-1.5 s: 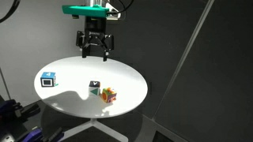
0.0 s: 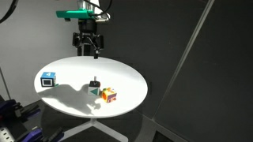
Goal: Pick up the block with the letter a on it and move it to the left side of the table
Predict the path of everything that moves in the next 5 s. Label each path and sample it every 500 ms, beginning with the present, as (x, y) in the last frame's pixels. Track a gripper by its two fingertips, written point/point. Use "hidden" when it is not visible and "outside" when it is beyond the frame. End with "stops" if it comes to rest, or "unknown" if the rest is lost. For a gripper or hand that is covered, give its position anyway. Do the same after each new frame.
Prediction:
gripper: (96, 58)/(81, 56) (90, 62)/(80, 58) (93, 65)/(86, 60) (94, 67)/(91, 61) (94, 67)/(91, 62) (93, 70)/(90, 64) (91, 75)/(90, 69) (93, 76)/(92, 71) (95, 79)/(95, 73) (95, 83)/(96, 77) (94, 86)/(95, 80)

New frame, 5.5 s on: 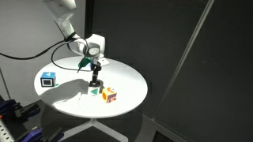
black and white letter A block: (94, 88) (94, 88) (94, 88) (94, 88) (94, 88) (93, 87) (91, 83) (87, 79) (83, 75) (82, 74) (82, 73)
gripper: (94, 86)/(95, 81) (94, 87)/(95, 81) (94, 88)/(95, 82) (94, 88)/(95, 83) (94, 87)/(95, 85) (93, 85)/(93, 84) (91, 81)/(91, 80) (88, 76)/(87, 75) (83, 71)/(82, 71) stops

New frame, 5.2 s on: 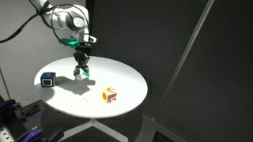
black and white letter A block: (81, 73) (81, 69) (79, 66) (77, 66) (75, 70) (73, 75) (69, 78) (65, 79) (62, 84) (61, 93) (61, 95)
gripper: (82, 70)/(81, 69) (82, 66)/(80, 66) (79, 63)/(77, 63) (78, 63)/(75, 63) (76, 67)/(74, 67) (74, 73)/(72, 73) (70, 75)/(67, 75) (64, 76)/(61, 76) (67, 74)/(56, 76) (69, 72)/(54, 74) (70, 68)/(55, 68)

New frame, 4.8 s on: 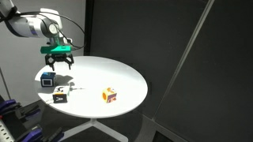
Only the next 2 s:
gripper: (70, 70)/(55, 71) (71, 65)/(57, 65) (71, 64)/(60, 62) (65, 61)/(55, 57) (64, 55)/(54, 51)

